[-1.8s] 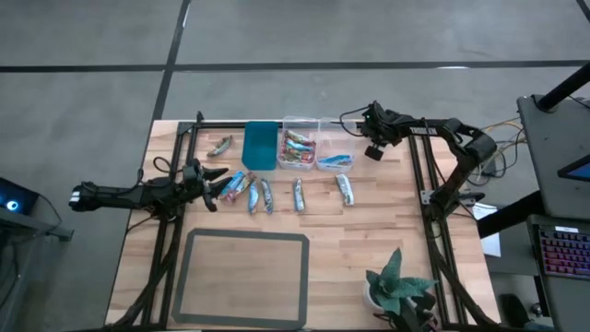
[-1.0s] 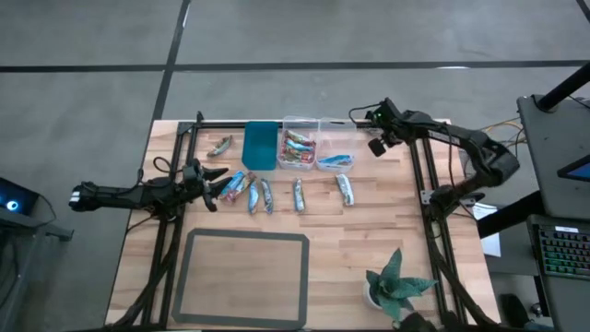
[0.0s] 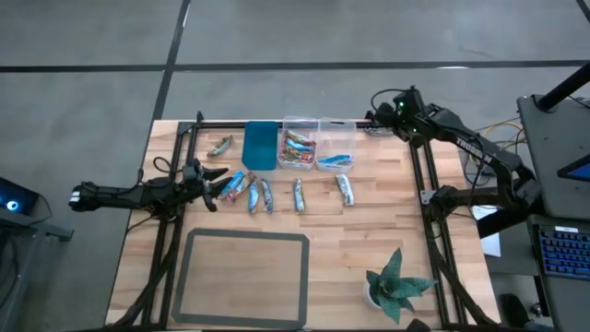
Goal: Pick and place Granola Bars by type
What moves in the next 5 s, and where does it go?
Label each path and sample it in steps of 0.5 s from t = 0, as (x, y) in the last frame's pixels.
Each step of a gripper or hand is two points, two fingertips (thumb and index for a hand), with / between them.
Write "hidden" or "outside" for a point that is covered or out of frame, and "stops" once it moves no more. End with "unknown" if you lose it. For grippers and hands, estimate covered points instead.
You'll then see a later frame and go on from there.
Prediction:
human hand: outside outside outside (404, 323)/(431, 302) (403, 323)/(427, 301) (402, 324)/(423, 301) (401, 325)/(419, 301) (398, 328)/(417, 303) (397, 328)/(417, 305) (394, 329)/(413, 306) (389, 330)/(407, 307)
robot's right gripper: (382, 124)/(390, 130) (396, 111)/(399, 122) (391, 106)/(393, 120) (403, 102)/(403, 119) (395, 105)/(396, 121) (393, 110)/(395, 126) (395, 121)/(398, 136) (391, 123)/(394, 138) (390, 122)/(394, 136) (388, 123)/(391, 137) (383, 124)/(385, 138)

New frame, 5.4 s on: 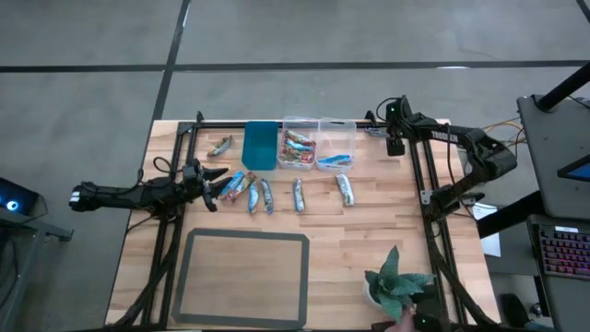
brown granola bar: (380, 131) (381, 132) (382, 132) (384, 132) (389, 130) (388, 119) (380, 101) (366, 93) (349, 107) (335, 127) (330, 139)
human hand: (387, 330)/(407, 308) (382, 329)/(401, 311) (377, 329)/(394, 315) (379, 330)/(393, 319) outside outside outside outside outside outside outside
robot's right gripper: (386, 123)/(386, 137) (382, 126)/(382, 140) (381, 130)/(381, 139) (383, 133)/(383, 134) (390, 129)/(390, 129) (397, 122)/(397, 122) (389, 108)/(389, 108) (367, 96)/(368, 96) (353, 109)/(353, 109) (337, 129)/(337, 129) (333, 140)/(333, 140)

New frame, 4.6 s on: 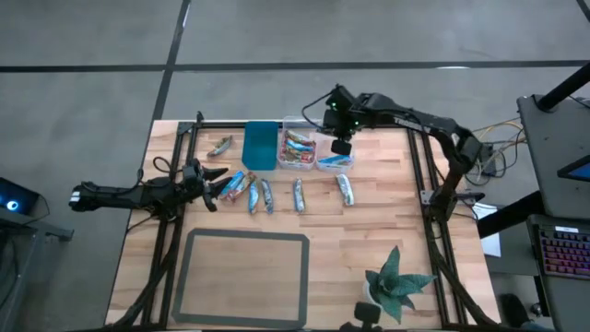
brown granola bar: (332, 132) (331, 141) (334, 151) (336, 156) (337, 156) hidden hidden (337, 156) stops
robot's right gripper: (335, 133)/(335, 133) (333, 142)/(333, 142) (336, 151)/(336, 151) (336, 157)/(337, 154) (337, 146)/(341, 137) (327, 156)/(335, 142) (300, 188)/(307, 169) (291, 209)/(296, 189) (291, 212)/(295, 193) (291, 206)/(299, 188) (322, 184)/(338, 173)

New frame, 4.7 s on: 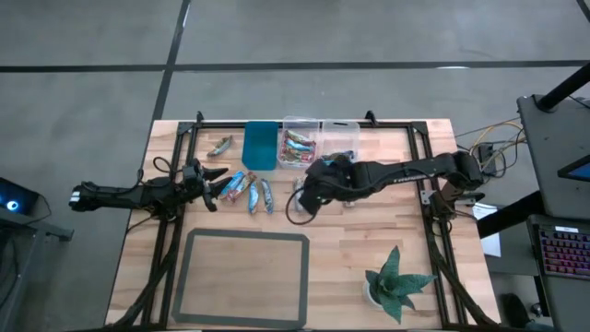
silver granola bar: (345, 190) (345, 190) (345, 190) hidden hidden (335, 166) (336, 160) (329, 152) (312, 143) (292, 131) (279, 131)
robot's left gripper: (227, 170)/(231, 178) (227, 170)/(231, 178) (227, 170)/(231, 178) (227, 170)/(231, 178) (227, 170)/(231, 178) (227, 170)/(231, 178) (227, 170)/(231, 178) (227, 170)/(231, 178) (227, 170)/(231, 178) (223, 166)/(225, 174) (211, 146)/(214, 155)
robot's right gripper: (307, 189)/(320, 174) (330, 182)/(347, 175) (339, 196)/(356, 193) (344, 198)/(348, 197) (342, 195)/(343, 195) (346, 180)/(346, 180) (351, 165)/(351, 165) (348, 157)/(348, 156) (323, 148)/(323, 148) (304, 138)/(305, 138) (285, 135)/(285, 135)

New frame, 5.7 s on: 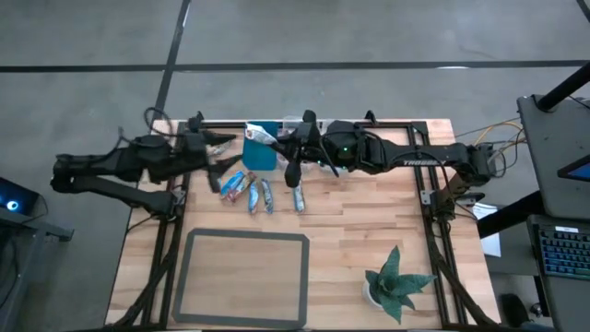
silver granola bar: (261, 135) (260, 139) (259, 137) (258, 129) (257, 121) hidden hidden hidden hidden hidden hidden
robot's left gripper: (239, 134)/(245, 151) (252, 127)/(259, 144) (261, 127)/(266, 141) (263, 130)/(264, 132) (258, 111)/(258, 112) (268, 108)/(268, 109) (273, 132)/(273, 132) (261, 144)/(261, 144) (264, 157)/(264, 157) (259, 163)/(259, 163) (265, 153)/(263, 158)
robot's right gripper: (269, 140)/(269, 140) (268, 145)/(268, 145) (268, 147)/(268, 147) (268, 148)/(269, 147) (291, 141)/(295, 129) (333, 146)/(337, 131) (363, 166)/(366, 153) (369, 188)/(369, 175) (363, 195)/(363, 183) stops

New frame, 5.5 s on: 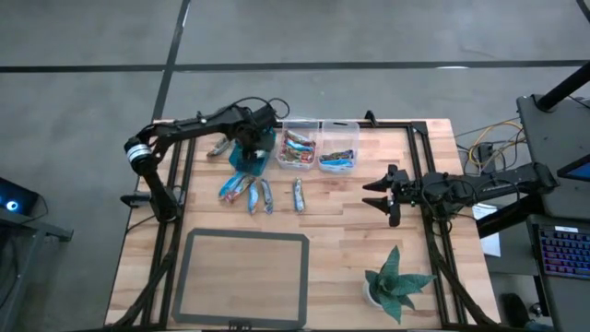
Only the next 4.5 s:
robot's left gripper: (257, 145)/(256, 153) (240, 124)/(244, 131) (229, 140)/(234, 146) (218, 138)/(224, 144) (216, 141)/(221, 146) (220, 141)/(226, 147) (222, 143)/(227, 148) (225, 147)/(231, 152) (224, 149)/(224, 149) (223, 144)/(223, 144)

